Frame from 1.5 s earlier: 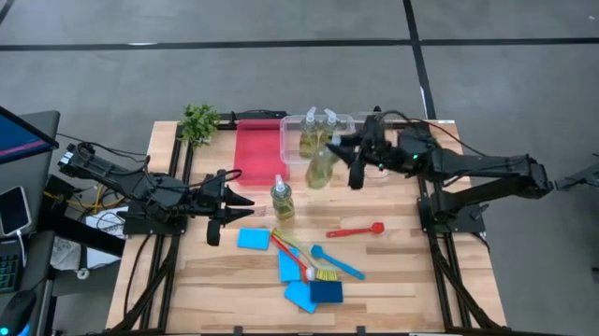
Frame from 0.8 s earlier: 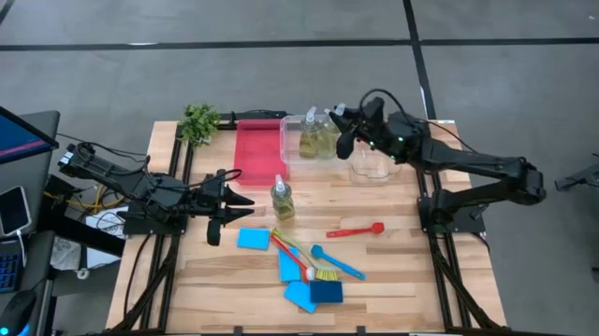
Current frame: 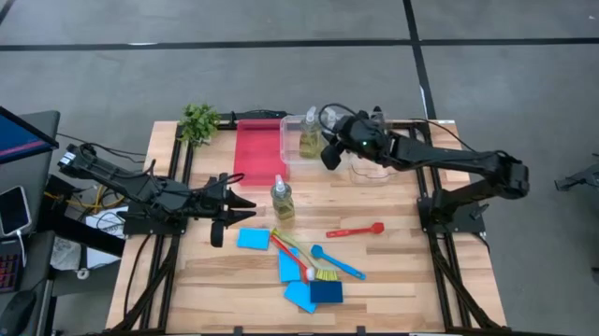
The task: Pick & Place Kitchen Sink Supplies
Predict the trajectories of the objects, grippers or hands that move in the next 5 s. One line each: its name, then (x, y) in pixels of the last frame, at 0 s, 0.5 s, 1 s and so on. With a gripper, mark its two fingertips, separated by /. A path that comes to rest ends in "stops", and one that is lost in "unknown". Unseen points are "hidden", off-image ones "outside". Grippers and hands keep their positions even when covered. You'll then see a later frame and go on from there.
left gripper: (256, 205)/(256, 214) (256, 205)/(256, 213) (256, 205)/(256, 213) (256, 204)/(256, 213) (256, 204)/(256, 213) (256, 204)/(256, 213) (257, 203)/(257, 211) (268, 196)/(269, 203) (272, 194)/(273, 201) (274, 191)/(276, 200) (274, 183)/(279, 196)
right gripper: (326, 128)/(322, 133) (326, 130)/(322, 138) (327, 133)/(323, 144) (330, 133)/(323, 147) (336, 129)/(324, 147) (352, 119)/(340, 133) (357, 139)/(352, 154) (354, 161)/(352, 178) (352, 166)/(352, 184) stops

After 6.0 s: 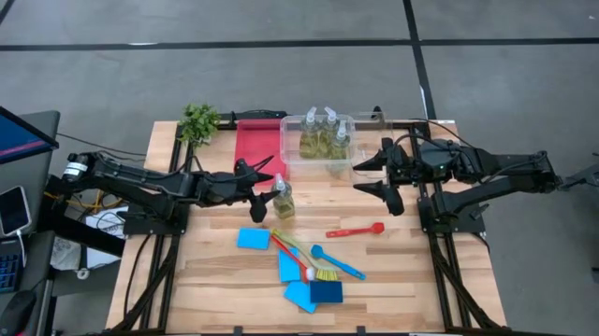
clear soap pump bottle: (283, 199) (283, 199) (284, 199) (287, 199) (288, 199) (286, 197) (281, 187) (281, 171) (276, 145) (283, 135) (293, 136)
left gripper: (274, 176)/(281, 191) (276, 176)/(284, 191) (282, 176)/(289, 191) (289, 177)/(296, 190) (294, 178)/(300, 189) (292, 175)/(296, 184) (281, 160)/(284, 167) (270, 138)/(273, 145) (259, 111)/(262, 117) (268, 100)/(273, 105) (282, 105)/(287, 110)
right gripper: (352, 168)/(353, 186) (352, 168)/(353, 186) (352, 169)/(353, 187) (353, 169)/(353, 188) (354, 170)/(354, 189) (353, 171)/(352, 189) (346, 176)/(345, 193) stops

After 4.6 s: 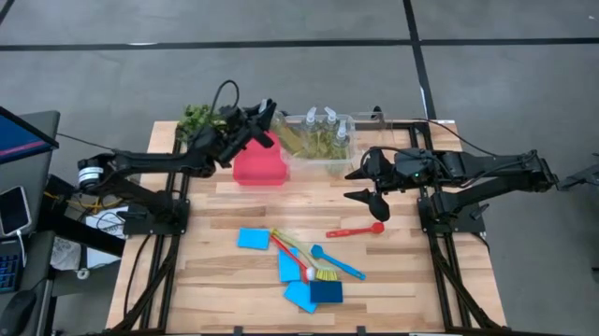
clear soap pump bottle: (285, 133) (295, 137) (301, 140) (302, 142) (303, 145) stops
left gripper: (271, 99)/(276, 104) (285, 107)/(290, 112) (293, 112)/(299, 117) (295, 115)/(300, 120) (297, 117)/(302, 123) (302, 130)/(305, 136) (299, 170)/(297, 177) (292, 211)/(288, 218) (288, 233)/(285, 240) (291, 220)/(292, 228) (285, 227)/(285, 234)
right gripper: (344, 177)/(343, 195) (344, 176)/(343, 194) (344, 173)/(342, 191) (344, 171)/(342, 189) (344, 171)/(342, 189) (344, 171)/(341, 188) (332, 168)/(330, 185) (310, 183)/(308, 200) (305, 226)/(305, 243) (341, 230)/(344, 245) (355, 227)/(356, 242)

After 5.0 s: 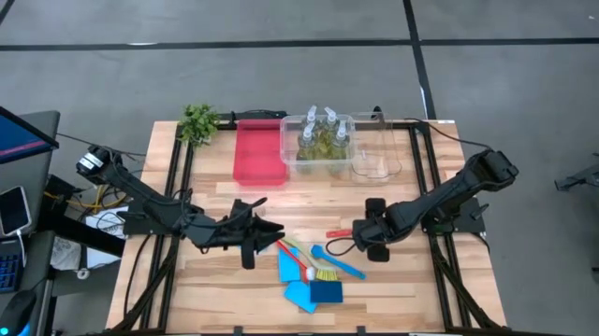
red dish brush: (358, 231) (360, 231) (360, 232) (357, 231) (342, 234) (324, 232) (318, 218) (312, 204) (310, 203) (310, 209) (311, 216)
left gripper: (285, 227)/(285, 234) (285, 221)/(286, 228) (290, 225)/(292, 232) (294, 229)/(296, 236) (297, 228)/(299, 234) (298, 222)/(299, 227) (298, 219)/(298, 224) (297, 217)/(297, 221) (297, 209)/(297, 214) (298, 198)/(299, 203) (298, 187)/(300, 192)
right gripper: (355, 227)/(356, 242) (361, 227)/(360, 237) (361, 229)/(360, 236) (358, 230)/(357, 235) (348, 233)/(346, 238) (331, 234)/(329, 239) (324, 221)/(322, 226) (317, 209)/(315, 213) (315, 207)/(313, 212) (315, 214)/(313, 218) (315, 220)/(313, 225)

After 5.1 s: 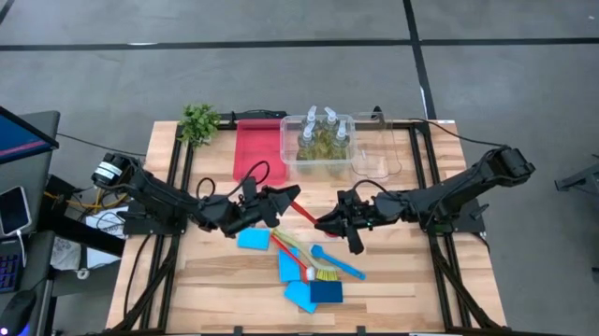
red dish brush: (311, 217) (312, 220) (319, 230) (350, 260) (370, 264) (391, 267) (391, 267) (383, 267) (359, 259) (339, 258) (332, 254)
left gripper: (299, 185)/(300, 189) (300, 188)/(302, 192) (300, 190)/(302, 193) (301, 192)/(303, 196) (302, 202)/(304, 205) (304, 211)/(305, 215) (304, 213)/(305, 217) (305, 223)/(306, 227) (306, 224)/(307, 227) (307, 222)/(308, 228) (306, 224)/(307, 237)
right gripper: (315, 221)/(314, 226) (316, 223)/(315, 228) (316, 223)/(315, 231) (320, 221)/(320, 235) (347, 239)/(349, 254) (374, 257)/(377, 273) (384, 261)/(387, 274) (378, 263)/(379, 270) (352, 255)/(352, 260) (329, 253)/(328, 257) (321, 248)/(320, 253)

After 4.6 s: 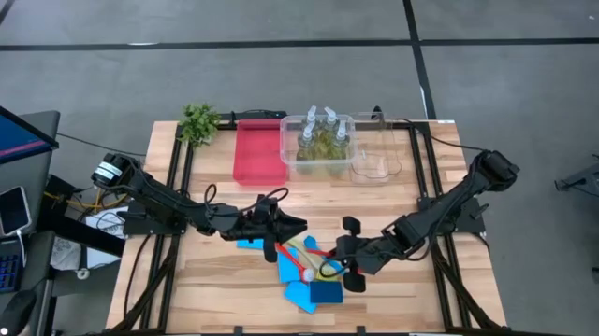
red dish brush: (337, 259) (331, 253) (319, 241) (317, 236) (312, 226) (308, 215) (269, 180) (243, 148) (248, 145) stops
left gripper: (307, 221)/(308, 228) (306, 225)/(307, 238) (306, 226)/(307, 239) (304, 225)/(304, 229) (302, 215)/(302, 219) (299, 205)/(299, 209) (258, 171)/(257, 175) (237, 141)/(235, 146) (246, 138)/(243, 143) (251, 134)/(246, 141) (252, 133)/(245, 141)
right gripper: (327, 253)/(326, 258) (321, 248)/(320, 252) (310, 236)/(309, 241) (307, 232)/(305, 236) (314, 215)/(310, 227) (322, 198)/(316, 218) (326, 176)/(318, 195) (326, 164)/(316, 181) (330, 151)/(318, 167) (336, 138)/(321, 152) (338, 134)/(322, 147)

